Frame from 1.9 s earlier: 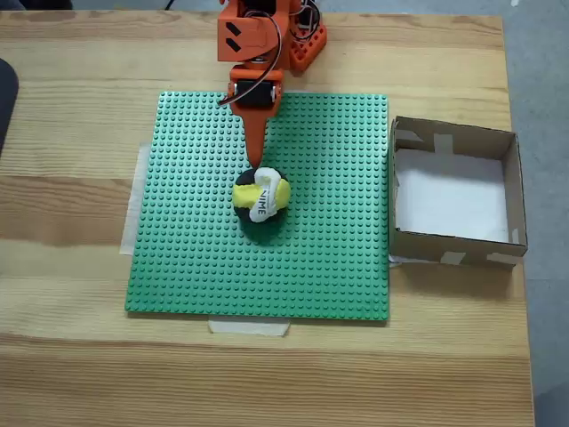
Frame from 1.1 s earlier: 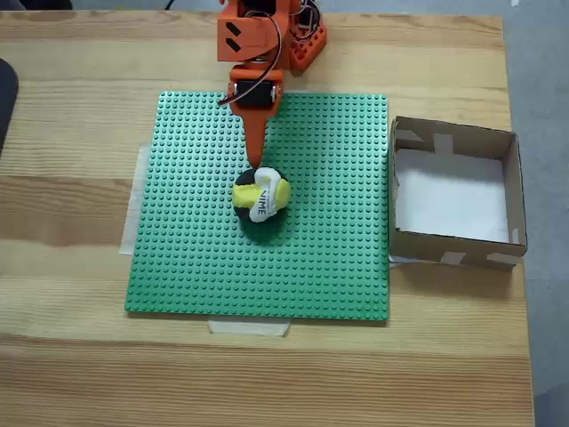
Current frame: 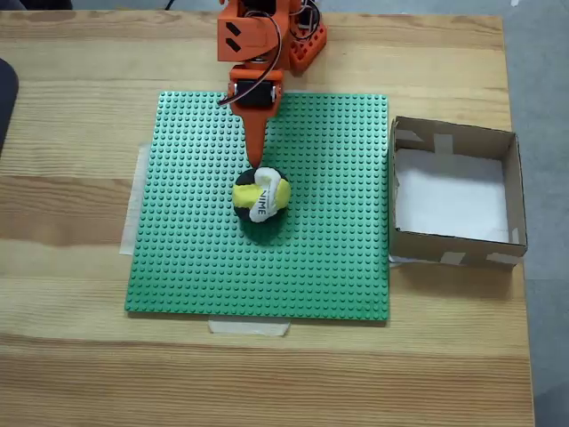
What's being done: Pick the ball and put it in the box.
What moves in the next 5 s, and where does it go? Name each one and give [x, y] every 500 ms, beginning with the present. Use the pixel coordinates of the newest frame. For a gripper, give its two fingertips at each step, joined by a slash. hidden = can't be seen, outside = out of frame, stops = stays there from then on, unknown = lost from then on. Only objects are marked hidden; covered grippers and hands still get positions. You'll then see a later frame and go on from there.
orange robot gripper: [255, 167]/[256, 165] [255, 167]/[256, 165] [255, 167]/[256, 165] [255, 167]/[256, 165] [255, 167]/[256, 165] [255, 167]/[256, 165] [255, 167]/[256, 165] [255, 167]/[256, 165] [257, 165]/[257, 162] [251, 155]/[251, 152] [243, 151]/[244, 148]

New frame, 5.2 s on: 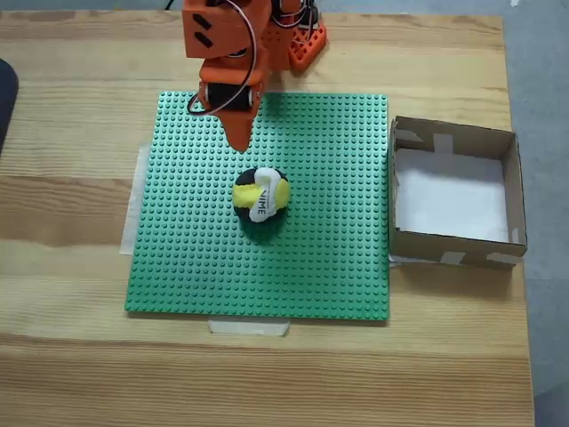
orange robot gripper: [241, 151]/[242, 149] [240, 159]/[242, 156] [246, 175]/[248, 159] [247, 198]/[251, 162] [251, 217]/[255, 165] [260, 221]/[261, 169] [260, 224]/[261, 172] [258, 223]/[259, 173] [258, 222]/[259, 173] [259, 205]/[259, 173] [258, 198]/[258, 173]

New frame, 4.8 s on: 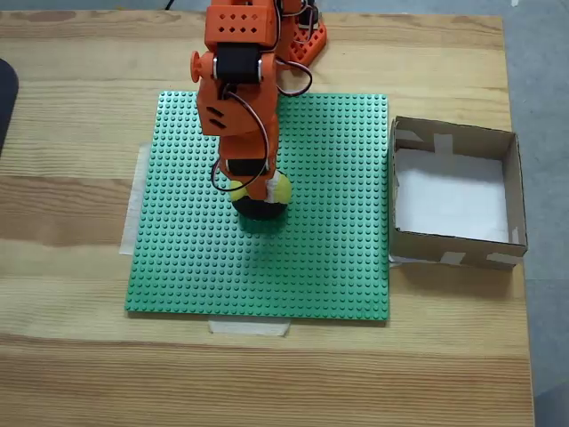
yellow, black and white ball: [260, 192] [260, 192] [254, 185] [296, 184] [391, 155] [462, 130] [466, 145] [456, 169] [456, 173] [453, 172] [454, 204]
orange robot gripper: [258, 198]/[258, 173] [258, 198]/[258, 173] [255, 191]/[255, 166] [298, 188]/[295, 164] [393, 155]/[384, 137] [467, 129]/[454, 117] [472, 145]/[459, 131] [462, 170]/[450, 154] [461, 174]/[449, 158] [458, 173]/[445, 157] [485, 184]/[454, 162]

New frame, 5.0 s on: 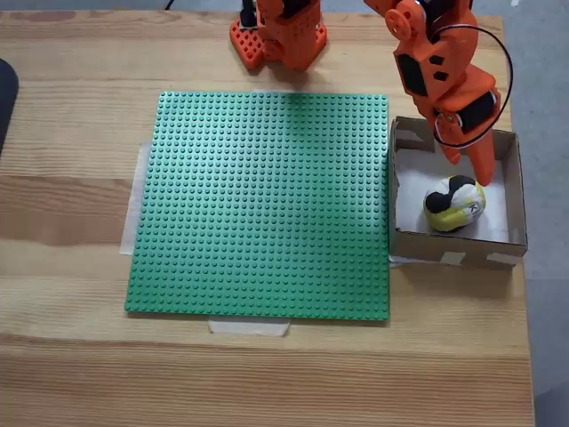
orange robot gripper: [485, 184]/[454, 162] [464, 167]/[435, 149] [385, 153]/[370, 142] [317, 150]/[313, 144] [285, 154]/[284, 150] [271, 156]/[270, 153] [264, 155]/[265, 152] [264, 151]/[264, 148] [261, 150]/[262, 148] [259, 157]/[260, 154] [260, 161]/[260, 158]

